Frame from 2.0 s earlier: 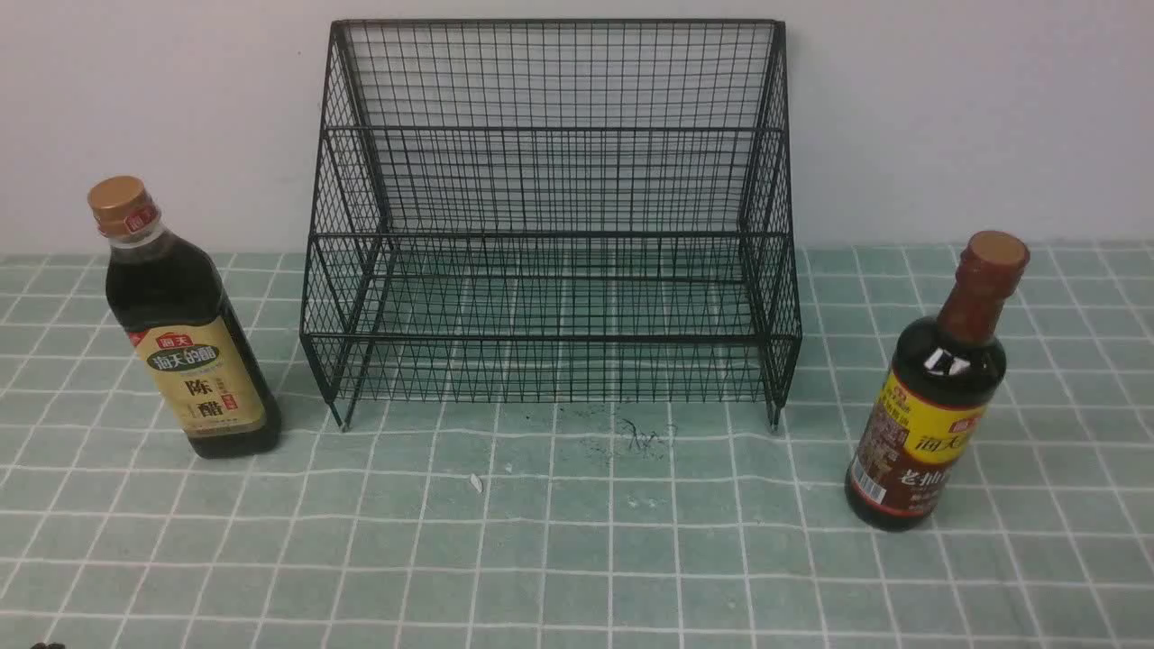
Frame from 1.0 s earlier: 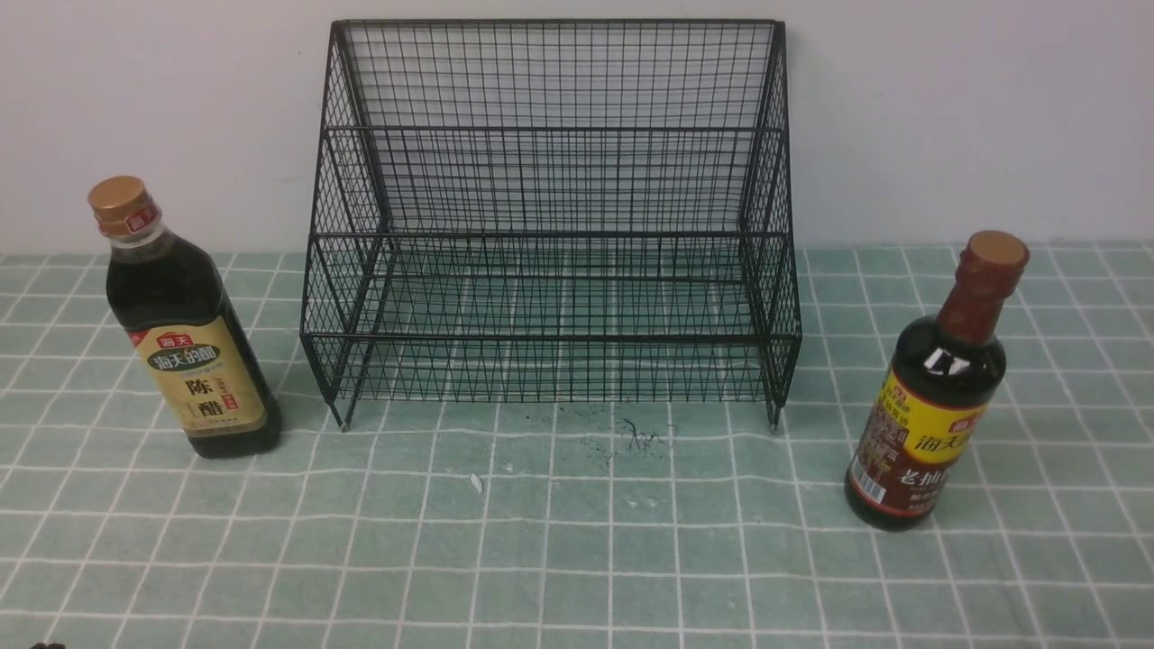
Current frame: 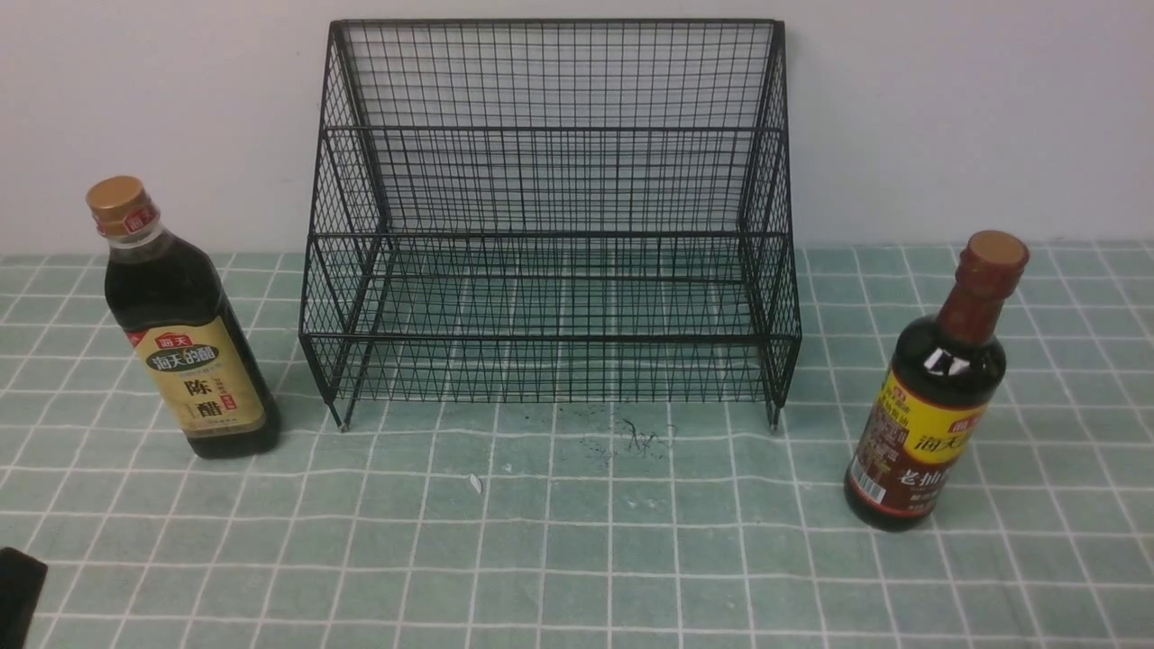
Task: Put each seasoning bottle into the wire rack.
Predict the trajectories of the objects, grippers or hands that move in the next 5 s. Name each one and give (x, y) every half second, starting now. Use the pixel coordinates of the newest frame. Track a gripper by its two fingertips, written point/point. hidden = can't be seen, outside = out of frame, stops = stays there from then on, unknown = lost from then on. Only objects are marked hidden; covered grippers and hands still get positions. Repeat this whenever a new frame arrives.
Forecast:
vinegar bottle with beige label: (186, 324) (186, 324) (186, 324) (186, 324) (186, 324) (186, 324) (182, 298) (165, 164) (276, 133) (365, 173) (374, 228)
left gripper: outside outside (1, 386)/(94, 384) (9, 134)/(118, 152) (38, 157)/(166, 170) (85, 219)/(188, 228) (99, 224)/(175, 233) outside outside (285, 43)/(350, 54) (292, 97)/(367, 107)

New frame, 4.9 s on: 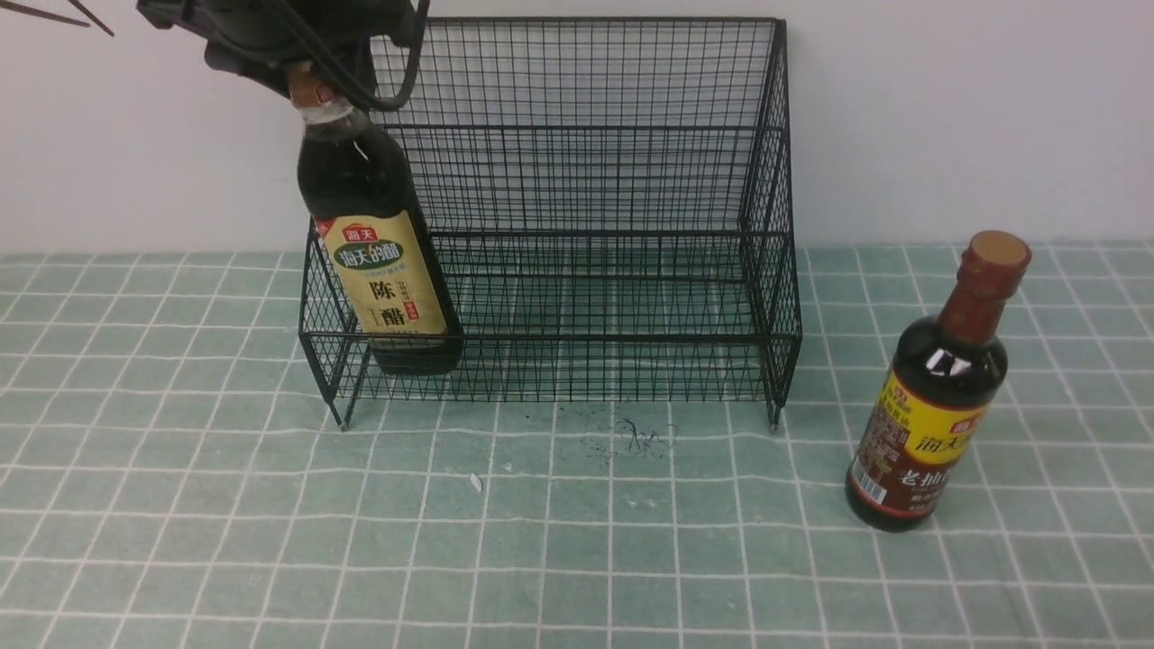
vinegar bottle with beige label: (373, 225) (377, 240) (394, 238) stops

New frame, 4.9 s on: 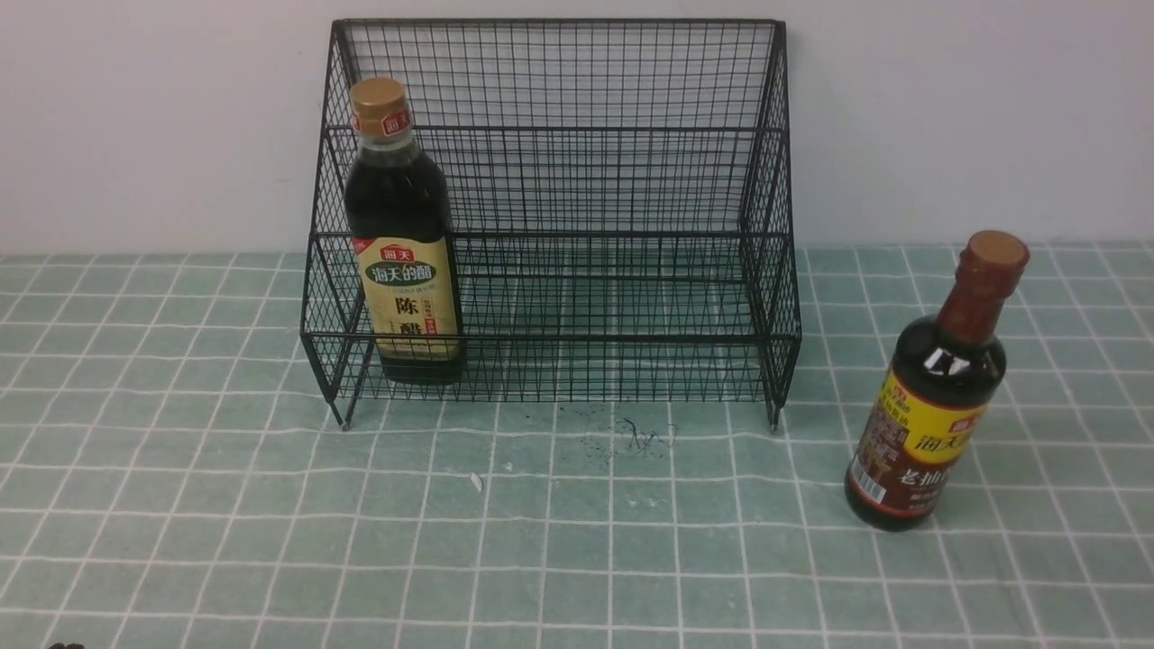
soy sauce bottle with yellow and brown label: (934, 388) (934, 388) (934, 388) (934, 388) (934, 388) (949, 337) (952, 211) (820, 86) (741, 113) (735, 181) (734, 192)
right gripper: outside outside outside (942, 199)/(1014, 256) (906, 266)/(958, 310) (939, 235)/(978, 273) (975, 121)/(1024, 160) outside (703, 4)/(736, 18) (702, 66)/(728, 81) outside

